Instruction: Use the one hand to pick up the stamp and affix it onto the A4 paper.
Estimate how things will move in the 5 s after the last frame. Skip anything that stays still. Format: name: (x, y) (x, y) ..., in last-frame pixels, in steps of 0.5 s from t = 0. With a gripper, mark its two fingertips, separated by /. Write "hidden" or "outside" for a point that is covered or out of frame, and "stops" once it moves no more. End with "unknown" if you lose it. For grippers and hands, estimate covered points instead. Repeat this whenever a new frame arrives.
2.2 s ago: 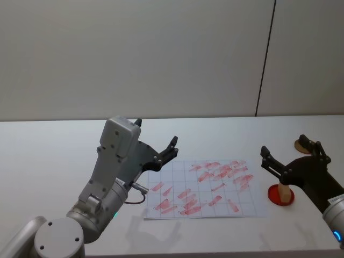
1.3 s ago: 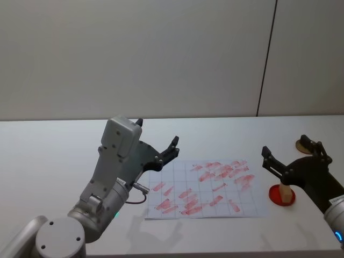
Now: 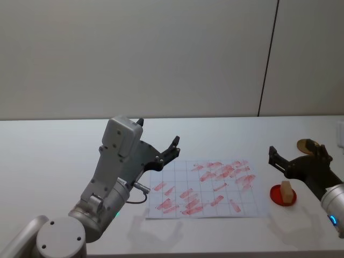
wooden stamp: (286, 192) (286, 192) (286, 192) (286, 192) (286, 192) (286, 191) (286, 192) (286, 192) (286, 193) (285, 166) (270, 150)
robot's right gripper: (270, 151)/(304, 143) (277, 162)/(310, 158) (280, 175)/(313, 173) (276, 182)/(308, 181) (273, 185)/(300, 185) (278, 188)/(291, 188) (280, 190)/(287, 190) (281, 193)/(288, 193) (281, 192)/(288, 192) (280, 164)/(288, 164) (269, 140)/(276, 139)

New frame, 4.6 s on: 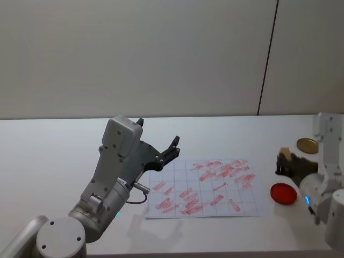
wooden stamp: (285, 158) (266, 148) (242, 166) (242, 191) (242, 195) (243, 198) (245, 198) (243, 173) (250, 151) (271, 153) (287, 166)
robot's right gripper: (280, 155)/(287, 155) (264, 141)/(272, 140) (238, 165)/(245, 164) (239, 191)/(245, 189) (241, 198)/(247, 196) (240, 201)/(246, 199) (240, 202)/(247, 200) (237, 174)/(244, 173) (242, 146)/(249, 144) (270, 152)/(278, 152) (286, 166)/(294, 165)

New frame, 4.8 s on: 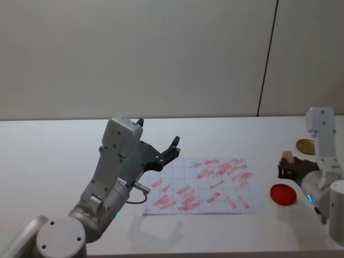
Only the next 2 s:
wooden stamp: (287, 161) (287, 174) (287, 184) (289, 190) (289, 193)
robot's right gripper: (282, 161)/(290, 160) (287, 174)/(294, 174) (283, 183)/(290, 183) (273, 181)/(295, 180) (273, 161)/(305, 158)

